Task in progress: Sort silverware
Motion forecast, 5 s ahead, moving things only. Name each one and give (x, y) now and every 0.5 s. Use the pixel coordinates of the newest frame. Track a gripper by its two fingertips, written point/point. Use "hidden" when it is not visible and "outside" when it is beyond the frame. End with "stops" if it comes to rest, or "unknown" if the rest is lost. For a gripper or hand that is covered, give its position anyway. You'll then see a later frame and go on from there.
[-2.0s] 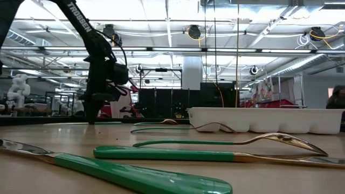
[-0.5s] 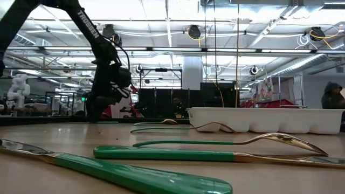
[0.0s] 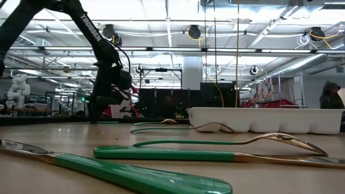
green-handled gold knife: (82, 122) (84, 123) (84, 123) (85, 123) (85, 123) (85, 123) (85, 123) (84, 123) (89, 123) (99, 123) (103, 123)
robot's left gripper: (90, 125)/(92, 126) (92, 124)/(92, 124) (98, 118)/(98, 118) (108, 108)/(108, 108) (120, 107)/(127, 109) (94, 102)/(100, 106) (84, 105)/(85, 105) (70, 123)/(70, 123) (76, 126)/(76, 126) (113, 110)/(113, 110) (106, 110)/(106, 110)
robot's right gripper: outside outside outside outside outside/(250, 6) outside/(248, 11) outside/(248, 11) outside/(247, 9) outside/(244, 5) stops

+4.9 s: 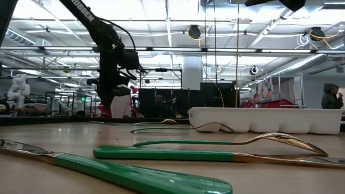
green-handled gold knife: (103, 123) (103, 123) (99, 124) (96, 124) (96, 124) (107, 127) (125, 129) stops
robot's left gripper: (107, 108)/(107, 108) (103, 121)/(103, 121) (108, 124)/(108, 124) (104, 115)/(104, 115) (92, 123)/(92, 123) (98, 131)/(98, 131) (121, 124)/(121, 124) (144, 99)/(147, 99) (144, 107)/(155, 106) (139, 124)/(150, 126) (140, 143)/(142, 143)
robot's right gripper: outside/(244, 5) outside/(244, 5) outside/(244, 5) outside/(244, 5) outside/(245, 5) outside/(245, 5) outside/(245, 5) outside/(247, 8) outside/(249, 11) outside/(252, 14) (248, 0)/(252, 15)

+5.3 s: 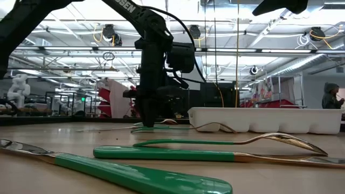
green-handled gold knife: (126, 128) (116, 128) (115, 128) (115, 128) (115, 128) (116, 128) (117, 128) (121, 126) (135, 109) (149, 98) (158, 126)
robot's left gripper: (143, 135)/(145, 135) (144, 114)/(144, 114) (132, 23)/(132, 23) outside outside outside outside stops
robot's right gripper: outside/(252, 15) (249, 1)/(252, 15) (219, 42)/(224, 45) (161, 62)/(160, 60) (135, 103)/(131, 99) (125, 127)/(122, 121) (141, 134)/(137, 131) (140, 140)/(140, 140) (137, 105)/(137, 105) (149, 88)/(149, 88) (158, 79)/(158, 79)

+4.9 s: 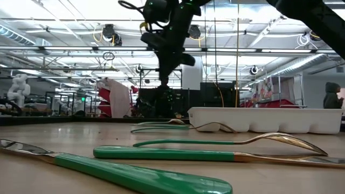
green-handled gold knife: (158, 126) (158, 126) (158, 126) (157, 127) (155, 127) (155, 127) (149, 125) stops
robot's right gripper: (161, 80)/(161, 80) (156, 109)/(162, 110) (164, 121)/(172, 121) (157, 120)/(164, 120) (166, 139)/(170, 138) (166, 134)/(166, 134) (156, 116)/(156, 116) (161, 113)/(162, 113) (159, 124)/(164, 124) (165, 143)/(166, 143) (163, 130)/(163, 130)

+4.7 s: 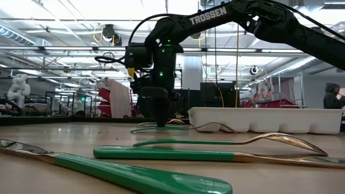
green-handled gold knife: (149, 127) (151, 126) (151, 128) (151, 128) (151, 127) (154, 121) (154, 103) (165, 76) (187, 62) (192, 61) (196, 59)
robot's right gripper: (165, 143)/(165, 143) (164, 124)/(164, 124) (157, 119)/(158, 119) (147, 131)/(152, 129) (159, 144)/(159, 144) (156, 123)/(156, 123) (144, 101)/(144, 101) (157, 74)/(157, 74) (190, 52)/(190, 52) (201, 37)/(201, 37) (194, 53)/(194, 53)

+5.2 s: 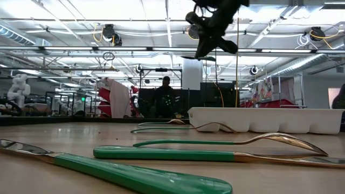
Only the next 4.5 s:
green-handled gold knife: (198, 58) (200, 76) (202, 94) (197, 107) hidden hidden hidden hidden hidden hidden
white cutlery tray: (266, 120) (266, 120) (266, 120) (266, 120) (266, 120) (267, 120) (273, 120) stops
robot's right gripper: (196, 58)/(196, 58) (194, 74)/(194, 74) (198, 94)/(199, 94) (195, 111)/(195, 111) (203, 120)/(203, 120) (196, 116)/(206, 122) (200, 82)/(211, 90) (186, 45)/(187, 52) (171, 98)/(167, 98) (190, 145)/(186, 141)

